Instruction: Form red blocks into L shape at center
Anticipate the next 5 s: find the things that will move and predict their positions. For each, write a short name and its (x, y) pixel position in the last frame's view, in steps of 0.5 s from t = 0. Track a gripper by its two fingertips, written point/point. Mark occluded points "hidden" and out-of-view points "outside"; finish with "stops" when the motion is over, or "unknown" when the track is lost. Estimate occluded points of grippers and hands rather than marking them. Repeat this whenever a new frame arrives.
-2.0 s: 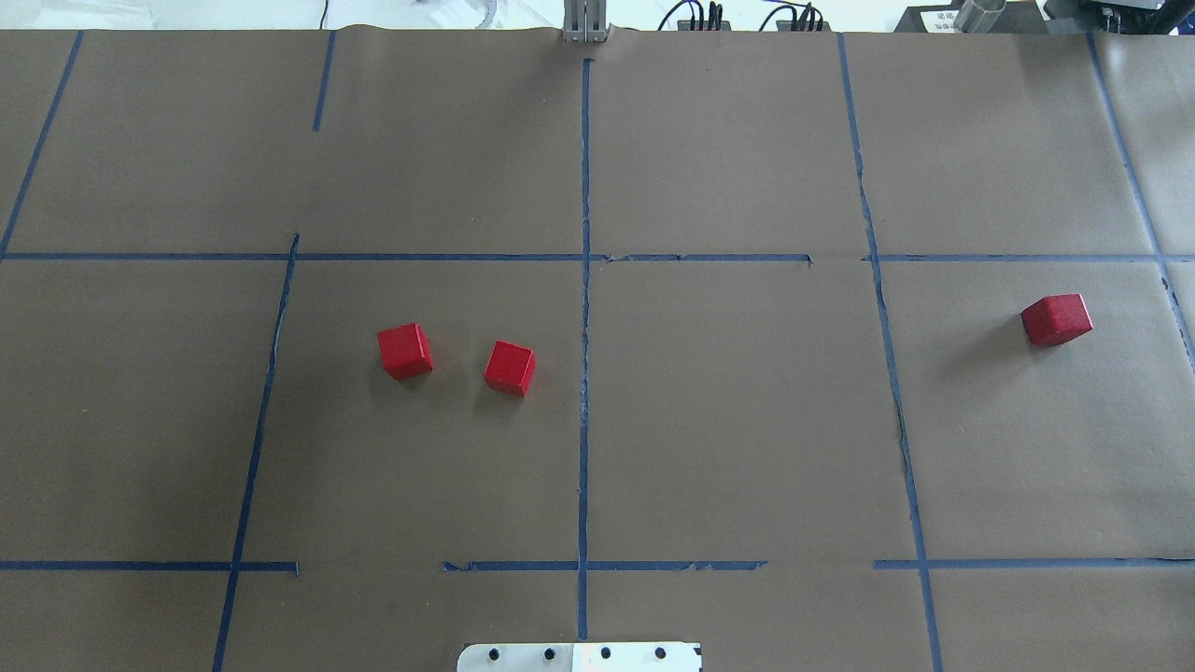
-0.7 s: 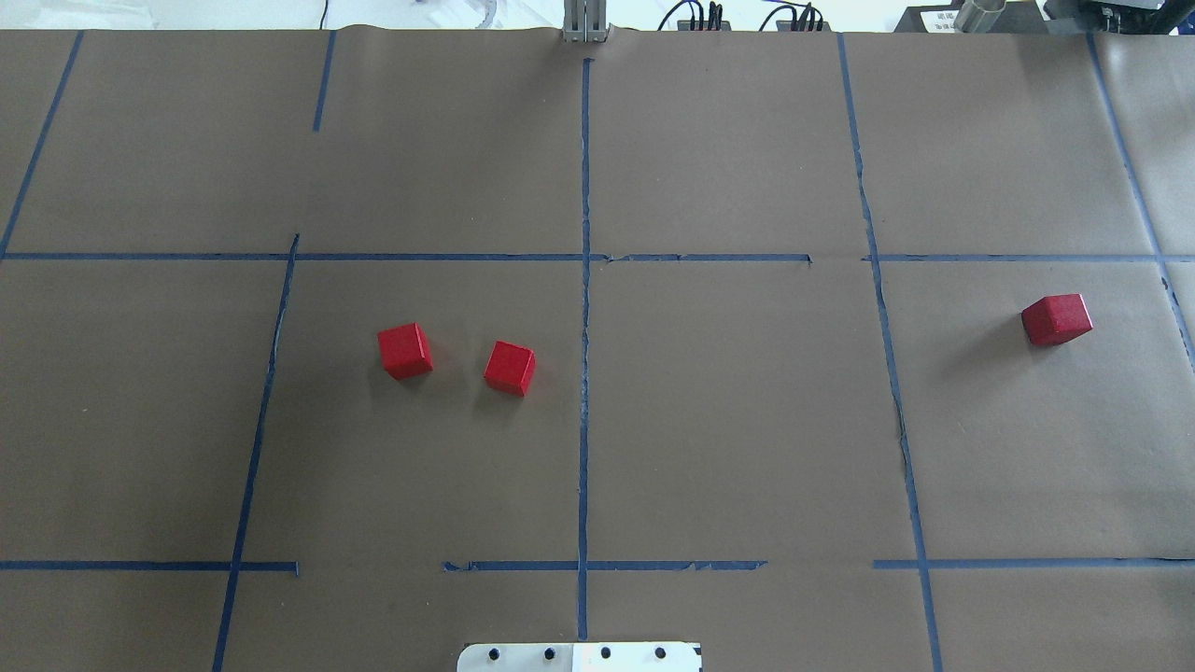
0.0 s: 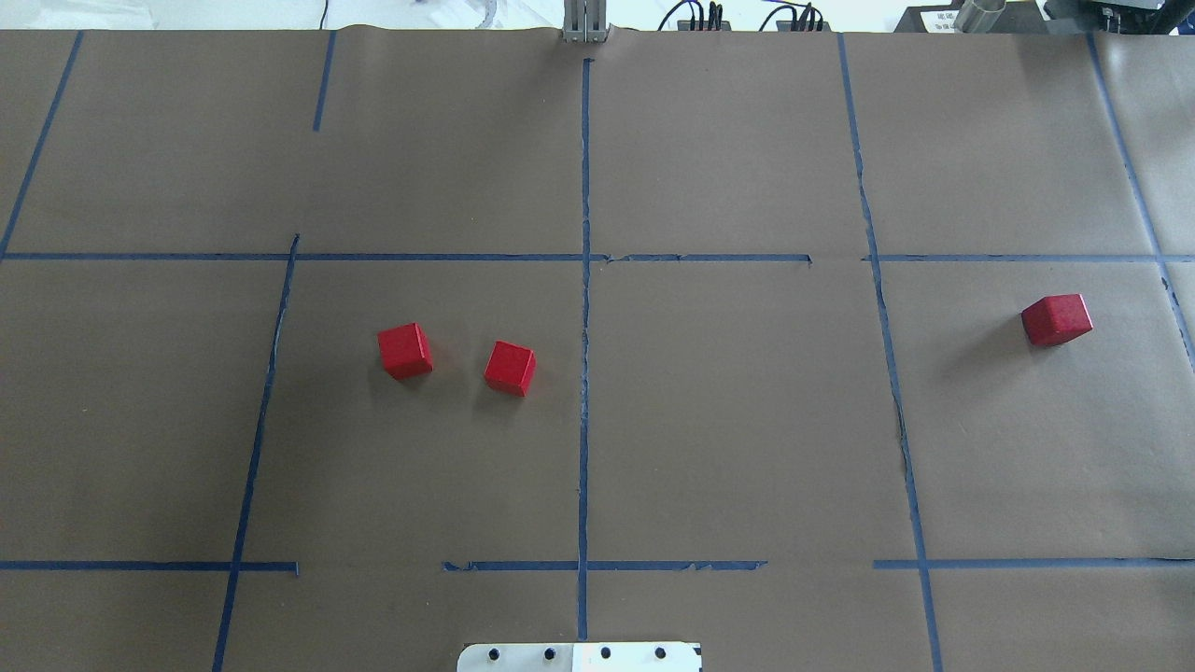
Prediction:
red block: (1057, 319) (1057, 319) (1057, 319) (1057, 319) (1057, 319) (1043, 314) (949, 317) (747, 366) (636, 395) (582, 412) (581, 416)
robot's right gripper: outside outside (1112, 314)/(1174, 296) (1043, 315)/(1104, 303) (1041, 324)/(1102, 313) (1042, 323)/(1078, 316) (951, 310)/(987, 304) (724, 364)/(762, 363) (583, 401)/(625, 404) (560, 413)/(601, 417) (562, 419)/(604, 422)

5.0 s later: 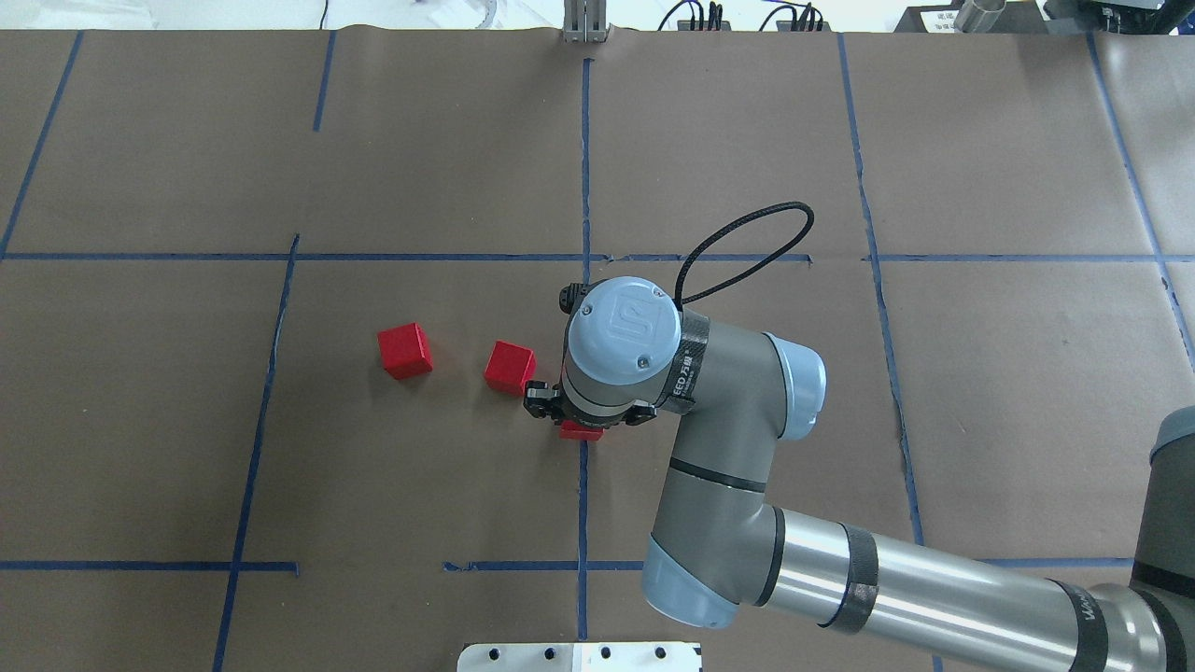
robot's left gripper: outside outside outside outside outside/(17, 293) (154, 307)/(215, 309) (336, 339)/(401, 348) (429, 342)/(496, 356) (463, 342)/(531, 357) (474, 347)/(542, 362) (483, 361)/(545, 374)
robot's right gripper: (562, 419)/(604, 422) (562, 423)/(603, 425) (555, 422)/(613, 425) (546, 399)/(621, 406) (603, 353)/(682, 365) (696, 327)/(775, 336) (763, 301)/(841, 310) (782, 306)/(861, 314) (781, 313)/(859, 321) stops

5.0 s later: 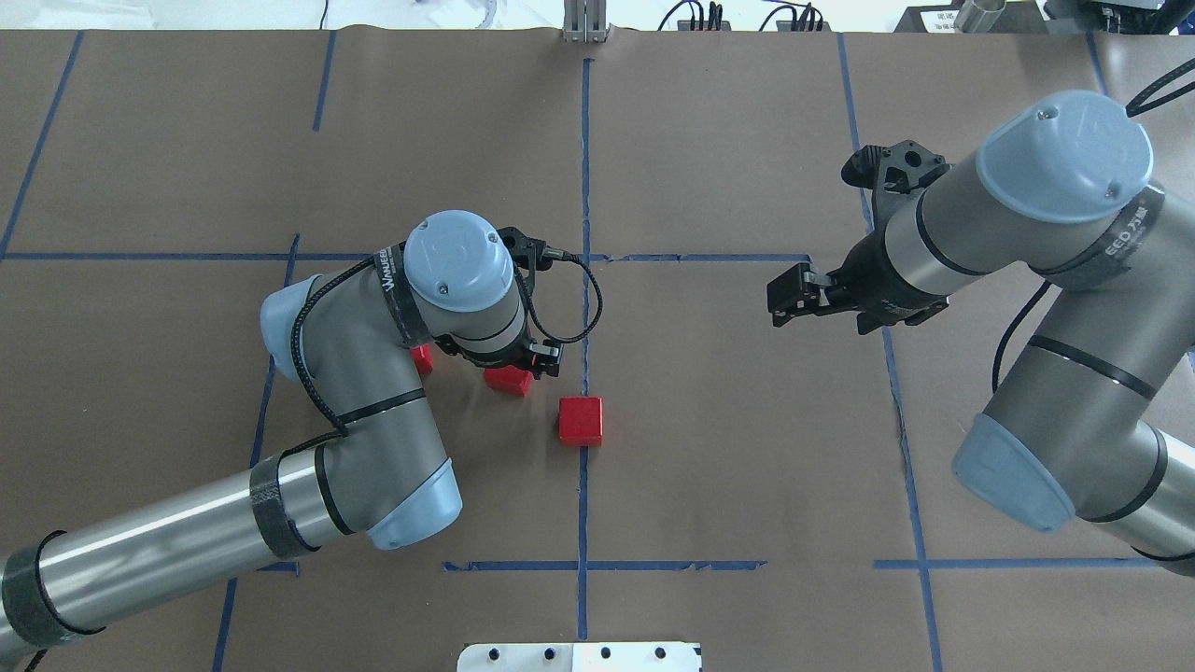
red block: (510, 368) (510, 368) (528, 360) (569, 353) (571, 366) (577, 375) (579, 381) stops
robot's left gripper: (484, 361)/(544, 374) (495, 360)/(541, 370) (519, 348)/(559, 355) (554, 346)/(595, 346) (554, 362)/(595, 360) (562, 375)/(603, 372) (566, 382)/(607, 380) (566, 384)/(606, 382) (564, 385)/(605, 384) (557, 391)/(627, 389) (537, 344)/(610, 339)
robot's right gripper: (778, 319)/(855, 326) (779, 318)/(856, 326) (785, 308)/(863, 316) (802, 286)/(880, 297) stops

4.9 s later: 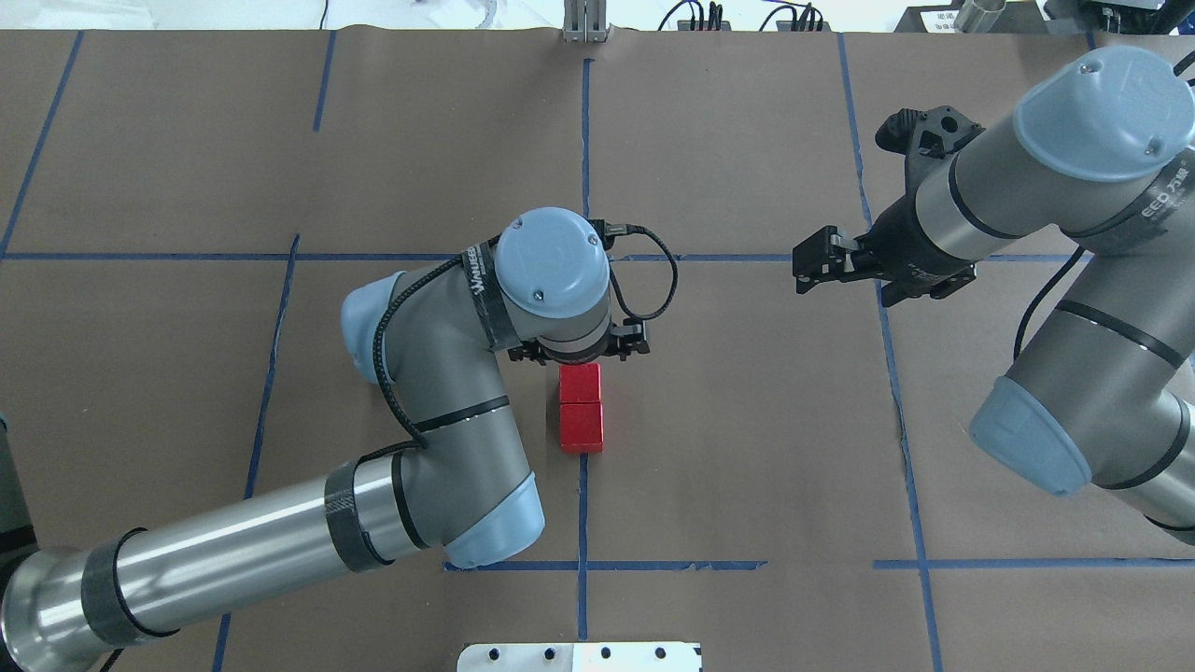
red block: hidden hidden (405, 349) (405, 349) (405, 349) (405, 349) (405, 347) (405, 343) (411, 325) (432, 323) (466, 350)
robot's left gripper: (552, 364)/(625, 360) (458, 317)/(531, 306) (352, 326)/(424, 307) (353, 344)/(423, 324) (370, 362)/(438, 343) (380, 370)/(440, 355) (382, 364)/(438, 350) (386, 357)/(431, 346) (394, 329)/(434, 312) (433, 351)/(459, 315) (475, 387)/(485, 346)
robot's right gripper: (801, 287)/(880, 298) (806, 286)/(884, 299) (838, 283)/(916, 298) (843, 284)/(921, 299) (844, 284)/(921, 299) stops

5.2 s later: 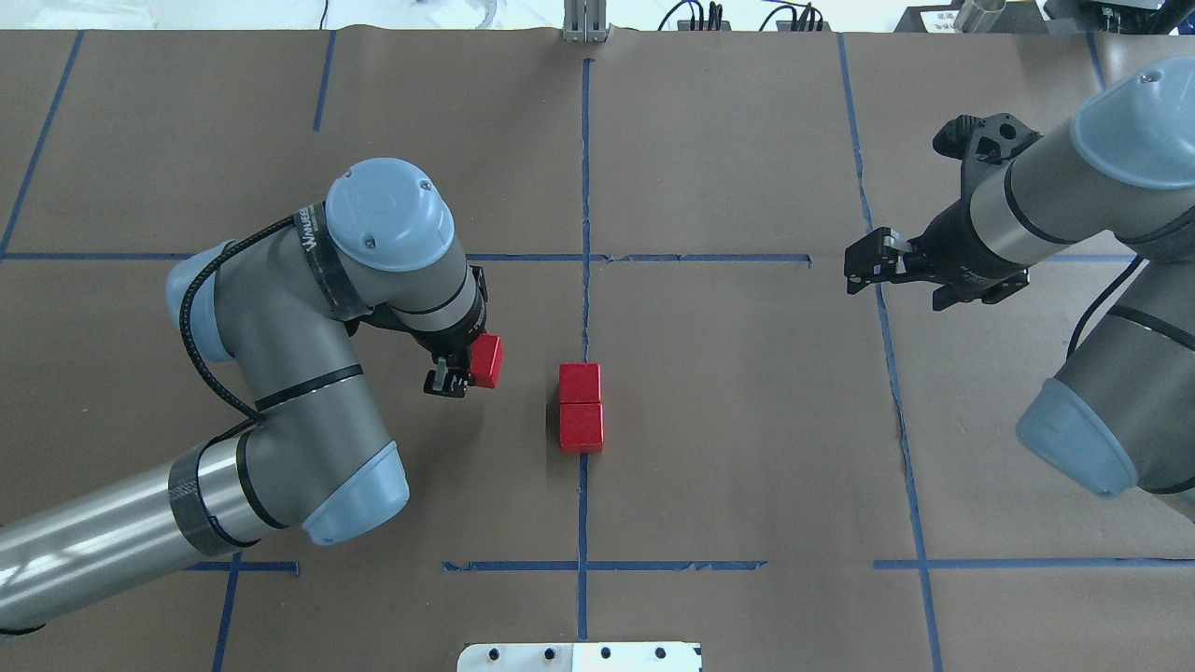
red block: (480, 360) (519, 390) (538, 388) stops
robot's left gripper: (494, 406)/(502, 364) (526, 412)/(530, 371) (537, 414)/(539, 373) (537, 413)/(538, 373) (540, 422)/(541, 354) (541, 406)/(544, 335) (479, 375)/(507, 304) (330, 350)/(394, 300) (158, 301)/(238, 280) outside/(42, 253) outside
robot's right gripper: (852, 287)/(930, 303) (852, 288)/(930, 303) (851, 289)/(930, 304) (850, 289)/(929, 304) (850, 290)/(928, 305) (849, 290)/(927, 305) (864, 280)/(943, 296) (946, 268)/(1025, 281) (1080, 259)/(1158, 265) outside outside

